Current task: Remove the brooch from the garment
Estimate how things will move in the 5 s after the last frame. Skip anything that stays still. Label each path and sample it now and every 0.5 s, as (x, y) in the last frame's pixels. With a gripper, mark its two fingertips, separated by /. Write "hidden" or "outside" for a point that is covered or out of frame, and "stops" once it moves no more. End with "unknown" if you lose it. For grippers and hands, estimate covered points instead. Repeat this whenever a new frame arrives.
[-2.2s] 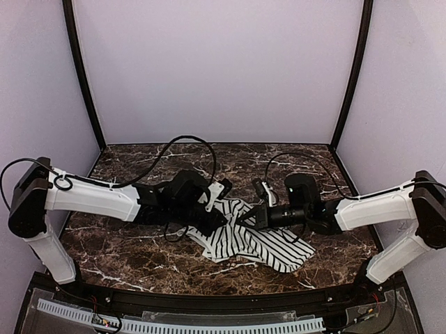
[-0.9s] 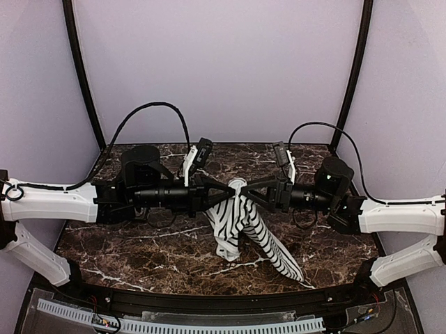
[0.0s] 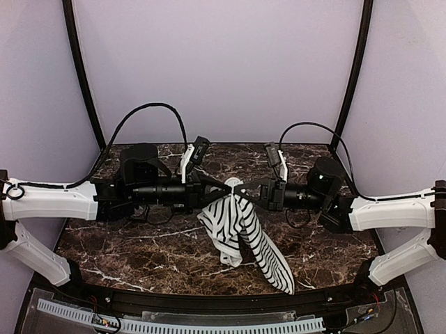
black-and-white striped garment: (245, 234) (245, 237) (247, 243) (249, 249) (249, 249) (249, 249) (261, 236) (269, 230) stops
round white-backed brooch: (233, 185) (229, 189) (234, 196) (239, 204) (232, 198) (226, 202) (210, 196) (212, 188) (221, 188) (228, 193) (228, 194)
left gripper: (231, 191)/(231, 189) (227, 195)/(227, 192) (231, 203)/(232, 200) (235, 210)/(237, 207) (230, 203)/(231, 201) (223, 207)/(224, 204) (209, 201)/(210, 198) (211, 193)/(212, 190) (219, 193)/(219, 189) (225, 198)/(225, 194) (226, 198)/(226, 196)
right gripper: (234, 191)/(234, 188) (230, 194)/(230, 191) (234, 194)/(233, 190) (238, 194)/(237, 190) (233, 212)/(233, 209) (231, 215)/(231, 212) (253, 197)/(253, 194) (258, 192)/(259, 189) (247, 199)/(247, 195) (231, 208)/(232, 204) (226, 203)/(226, 200)

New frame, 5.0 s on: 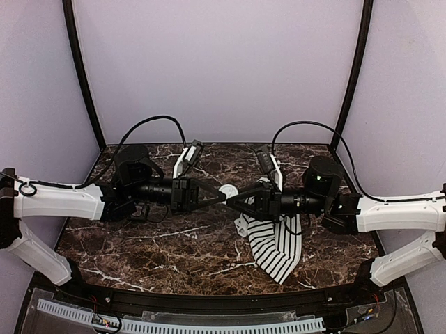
round white-backed brooch: (228, 193) (227, 195) (226, 196) (226, 198) (227, 201) (228, 202) (228, 202) (221, 198) (216, 194) hidden hidden
left gripper: (226, 198)/(226, 196) (225, 200)/(225, 197) (225, 201)/(225, 198) (224, 203)/(225, 200) (225, 205)/(226, 202) (226, 207)/(227, 204) (227, 207)/(227, 204) (220, 202)/(220, 199) (209, 198)/(210, 196) (189, 197)/(191, 196) (179, 199)/(181, 198)
right gripper: (226, 203)/(226, 200) (226, 203)/(226, 200) (225, 202)/(225, 200) (225, 203)/(225, 201) (226, 205)/(226, 203) (227, 207)/(227, 205) (227, 207)/(227, 205) (235, 199)/(235, 197) (244, 192)/(244, 189) (254, 188)/(255, 185) (263, 186)/(264, 182)

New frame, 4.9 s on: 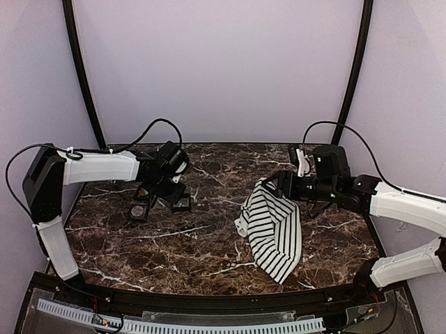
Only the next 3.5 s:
left gripper: (178, 198)/(181, 196) (179, 204)/(182, 203) (180, 205)/(183, 203) (179, 205)/(184, 204) (177, 202)/(188, 200) (174, 192)/(186, 189) (149, 178)/(153, 167) (104, 188)/(102, 172)
right gripper: (261, 186)/(263, 182) (267, 187)/(268, 183) (268, 189)/(270, 185) (269, 190)/(270, 186) (267, 191)/(269, 186) (271, 189)/(272, 181) (297, 180)/(294, 167) (325, 192)/(326, 173)

